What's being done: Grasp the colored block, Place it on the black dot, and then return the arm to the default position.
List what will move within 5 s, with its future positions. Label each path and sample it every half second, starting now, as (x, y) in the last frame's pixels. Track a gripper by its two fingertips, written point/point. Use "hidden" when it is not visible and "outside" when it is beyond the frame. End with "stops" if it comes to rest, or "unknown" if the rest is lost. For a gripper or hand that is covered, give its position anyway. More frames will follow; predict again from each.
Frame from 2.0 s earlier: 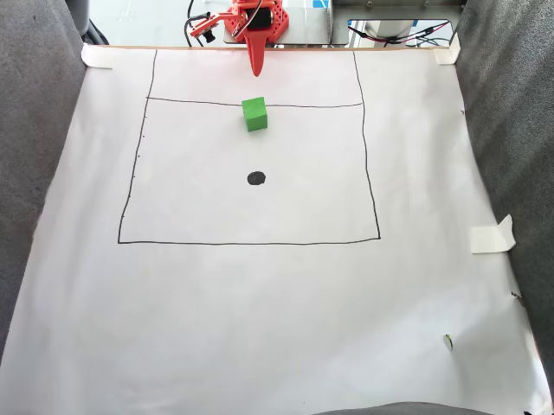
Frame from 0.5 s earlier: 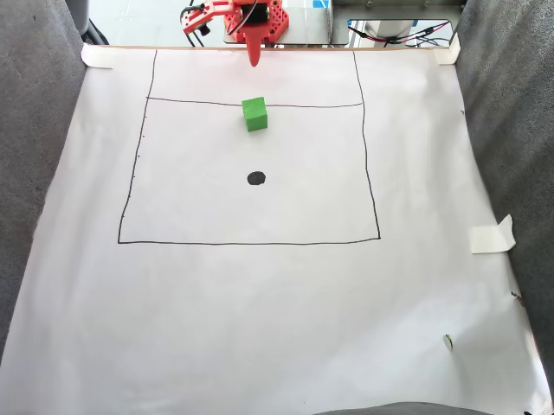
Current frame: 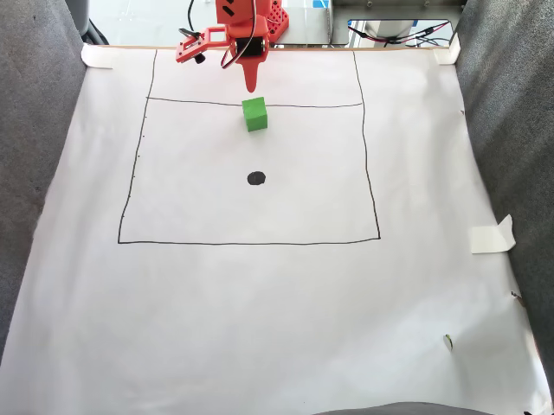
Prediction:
green cube block: (255, 114) (255, 114) (255, 114) (255, 114) (255, 114) (255, 114) (252, 108) (249, 103) (248, 106) stops
gripper: (252, 92)/(252, 92) (255, 87)/(255, 88) (254, 94)/(254, 94) (256, 87)/(251, 119) (256, 87)/(254, 122) (251, 88)/(250, 123) (249, 84)/(248, 104) (246, 83)/(246, 93) (246, 85)/(246, 95) (245, 94)/(244, 103) (243, 95)/(240, 103)

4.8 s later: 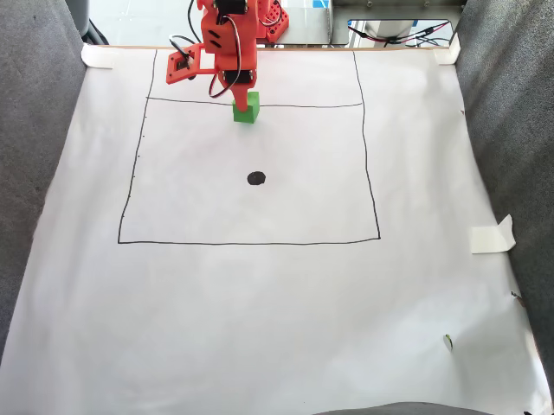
green cube block: (246, 107) (250, 111) (251, 132) (255, 151) (258, 161) (257, 168) (256, 171) stops
gripper: (244, 95)/(242, 104) (251, 93)/(247, 100) (253, 122)/(248, 129) (252, 140)/(247, 147) (259, 153)/(253, 160) (259, 160)/(253, 166) (258, 165)/(252, 171) (255, 170)/(249, 176) (259, 166)/(253, 172) (259, 161)/(251, 170) (260, 144)/(230, 183)

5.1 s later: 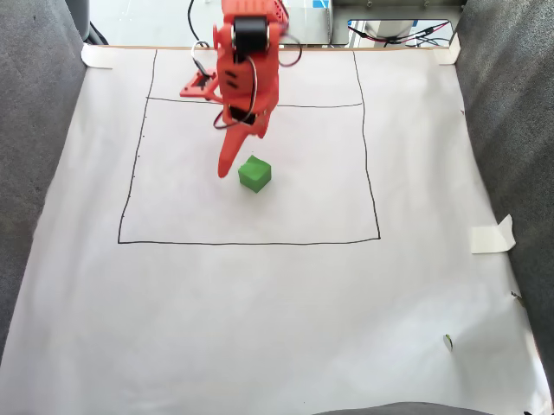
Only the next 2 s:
gripper: (260, 136)/(226, 180) (276, 83)/(259, 116) (263, 47)/(260, 50) (258, 52)/(258, 52) (255, 70)/(255, 70)

